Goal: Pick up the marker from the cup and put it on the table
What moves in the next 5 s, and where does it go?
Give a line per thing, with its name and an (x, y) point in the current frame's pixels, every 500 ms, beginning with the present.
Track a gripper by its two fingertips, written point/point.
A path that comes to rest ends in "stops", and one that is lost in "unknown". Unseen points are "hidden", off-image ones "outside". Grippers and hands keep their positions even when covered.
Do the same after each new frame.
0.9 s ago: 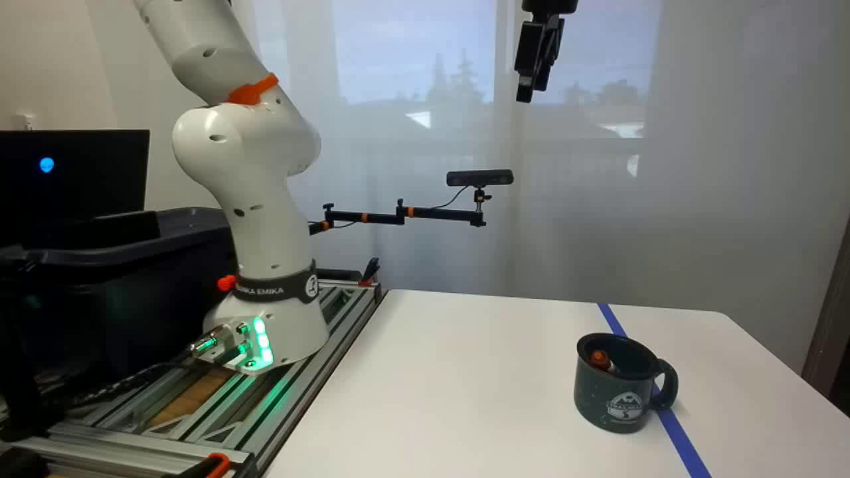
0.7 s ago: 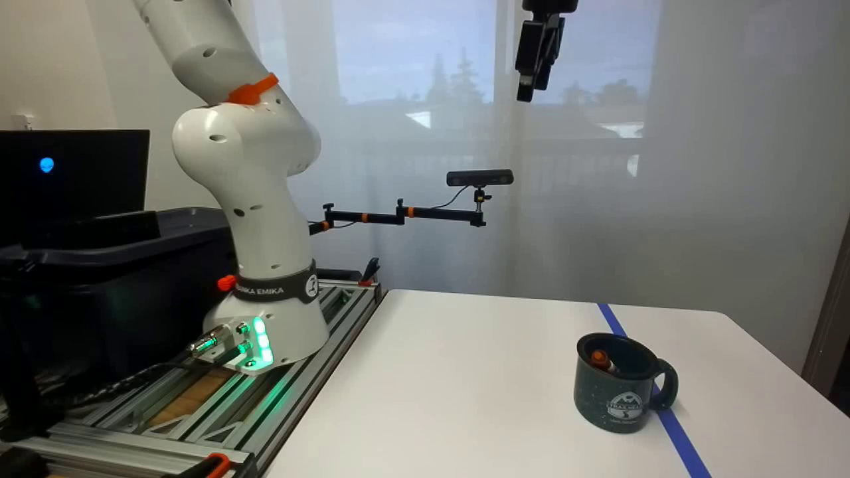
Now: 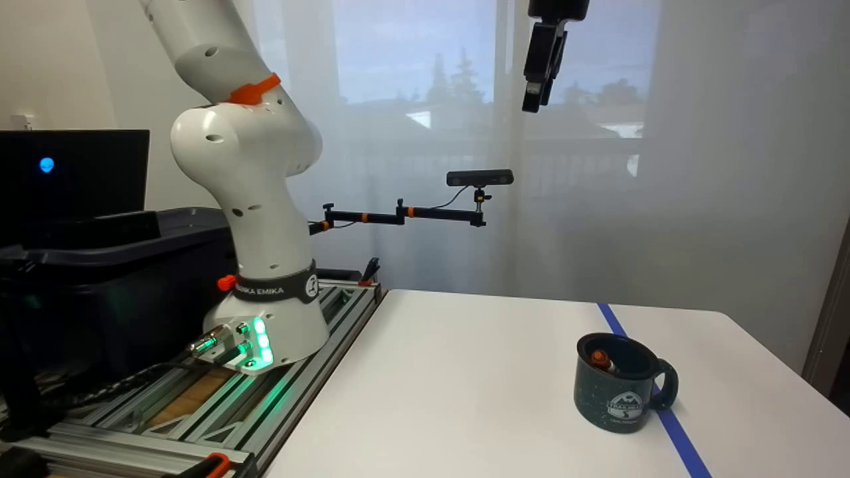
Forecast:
gripper: (531, 112)/(540, 106) (563, 161)/(545, 156) (682, 235)/(622, 231) (681, 274)/(616, 259) (672, 281)/(609, 260) (657, 300)/(598, 276) (651, 332)/(594, 302) (640, 347)/(611, 330) (641, 364)/(612, 345) (635, 371)/(611, 355) (625, 380)/(600, 361)

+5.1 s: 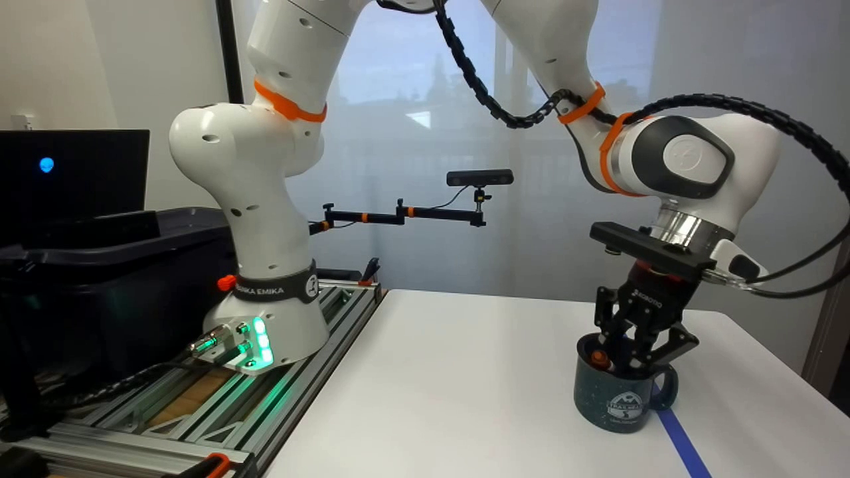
marker with orange-brown cap: (612, 374) (614, 348) (605, 343) (590, 350) (577, 361) (570, 385) (553, 409) (540, 399) (534, 383) stops
gripper: (622, 380)/(601, 364) (619, 362)/(608, 354) (624, 315)/(612, 309) (608, 326)/(598, 322) (571, 363)/(567, 358) (575, 384)/(570, 376) (548, 414)/(545, 404) (537, 412)/(526, 388) (536, 368)/(519, 331) (539, 303)/(534, 272) (526, 263)/(527, 244)

